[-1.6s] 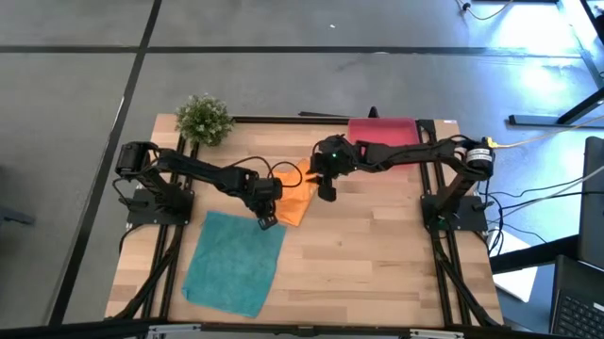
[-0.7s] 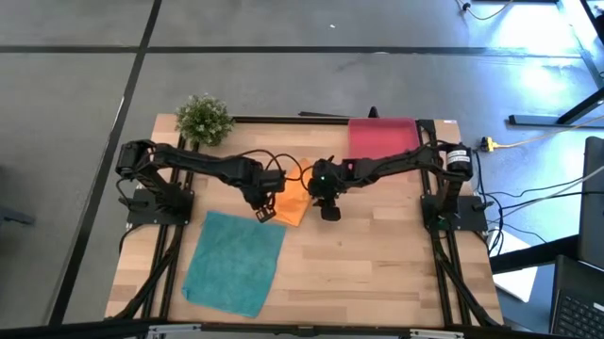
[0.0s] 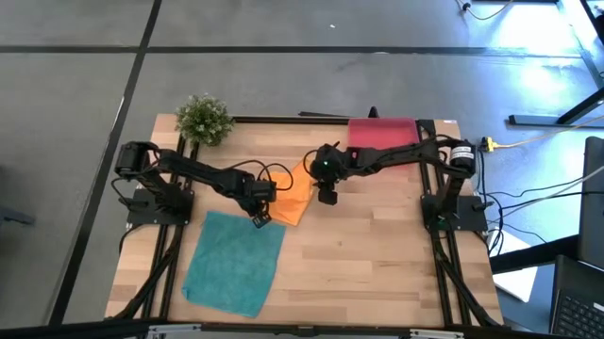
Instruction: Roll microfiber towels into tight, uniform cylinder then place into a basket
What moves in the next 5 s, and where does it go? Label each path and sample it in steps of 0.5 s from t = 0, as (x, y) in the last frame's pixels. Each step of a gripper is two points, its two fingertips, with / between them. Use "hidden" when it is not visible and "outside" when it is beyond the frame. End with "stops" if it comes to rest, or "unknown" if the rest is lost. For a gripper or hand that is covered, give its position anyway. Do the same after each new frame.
robot's left gripper: (258, 207)/(259, 209) (262, 194)/(263, 196) (263, 182)/(264, 183) (268, 187)/(269, 188) (272, 189)/(273, 189) (270, 181)/(274, 184) (274, 186)/(277, 188) (272, 183)/(275, 186) (272, 190)/(276, 193) (279, 185)/(279, 185) (276, 184)/(276, 184)
robot's right gripper: (314, 186)/(314, 179) (315, 202)/(314, 196) (315, 211)/(314, 204) (316, 205)/(315, 198) (315, 198)/(315, 192) (315, 194)/(315, 187) stops

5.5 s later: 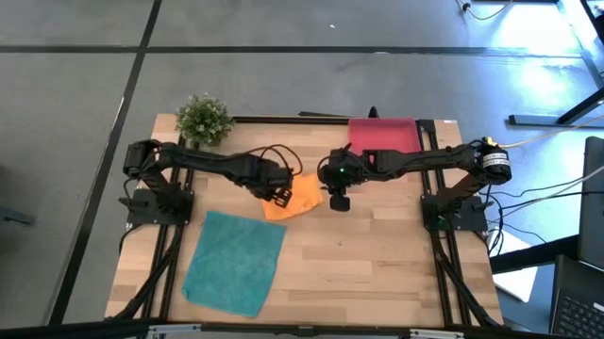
robot's left gripper: (269, 193)/(269, 193) (264, 193)/(264, 193) (263, 194)/(265, 195) (260, 187)/(265, 189) (255, 185)/(259, 187) stops
robot's right gripper: (321, 189)/(321, 181) (320, 195)/(319, 188) (320, 196)/(319, 189) (309, 198)/(307, 191) (300, 207)/(297, 201) (298, 205)/(295, 199) (292, 196)/(290, 190) (292, 205)/(289, 198) (290, 208)/(287, 201) (286, 199)/(284, 192) (287, 188)/(287, 187)

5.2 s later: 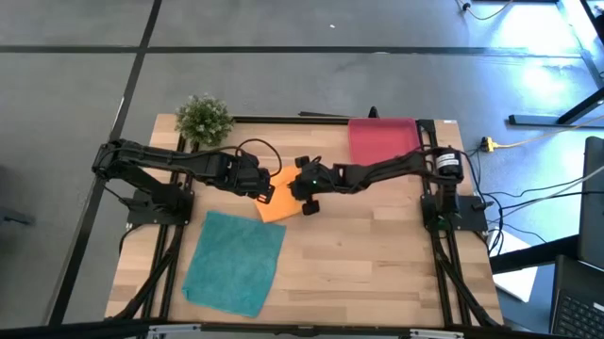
orange microfiber towel: (282, 193) (285, 190) (287, 188) (289, 185) (291, 184) (293, 182) (293, 182) (293, 182) (293, 188) (292, 194) (292, 195)
robot's right gripper: (288, 186)/(288, 185) (296, 179)/(296, 179) (300, 173)/(300, 172) (304, 166)/(306, 158) (306, 170)/(308, 162) (307, 194)/(309, 187) (301, 203)/(304, 197) (309, 177)/(313, 171) (310, 202)/(314, 198) (310, 191)/(314, 186) (315, 181)/(319, 174)

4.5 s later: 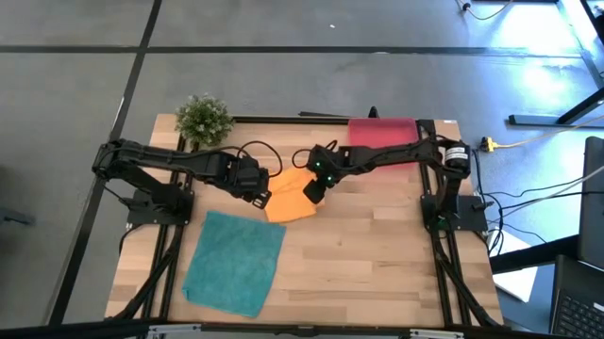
robot's left gripper: (249, 190)/(253, 192) (257, 192)/(261, 194) (267, 200)/(270, 203) (268, 204)/(269, 208) (269, 202)/(270, 209) (272, 215)/(272, 222) (274, 214)/(275, 221) stops
robot's right gripper: (310, 191)/(314, 186) (315, 181)/(319, 174) (311, 198)/(311, 191) (316, 212)/(313, 204) (315, 215)/(310, 204) (313, 218)/(309, 208) (316, 213)/(312, 203) (315, 212)/(313, 205) (313, 204)/(313, 204) stops

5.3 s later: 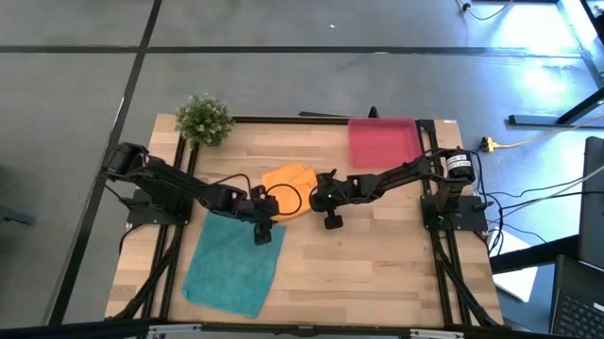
orange microfiber towel: (290, 191) (290, 191) (290, 191) (291, 194) (294, 198) (297, 198) (300, 203) (300, 204) stops
robot's left gripper: (277, 214)/(278, 221) (278, 210)/(279, 218) (275, 213)/(276, 220) (275, 227)/(275, 227) (278, 227)/(278, 227) (277, 219)/(277, 219) (277, 224)/(277, 224) (274, 227)/(274, 227) (276, 230)/(276, 230) (270, 226)/(270, 226) (271, 221)/(271, 221)

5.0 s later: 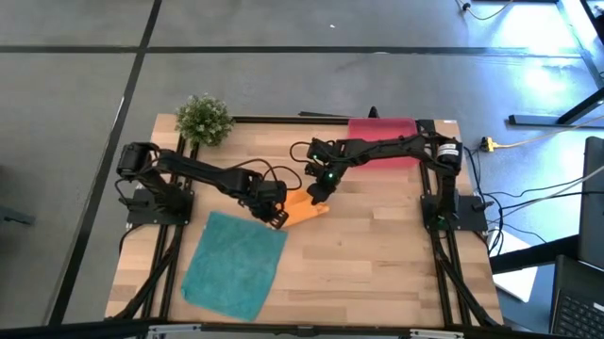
robot's right gripper: (314, 204)/(314, 204) (318, 201)/(318, 201) (317, 204)/(318, 203) (311, 200)/(315, 196) (313, 185)/(316, 179) (323, 218)/(319, 209) (316, 226)/(311, 217) (314, 226)/(308, 214) (312, 220)/(308, 212) (314, 220)/(313, 220) (313, 217)/(313, 217)

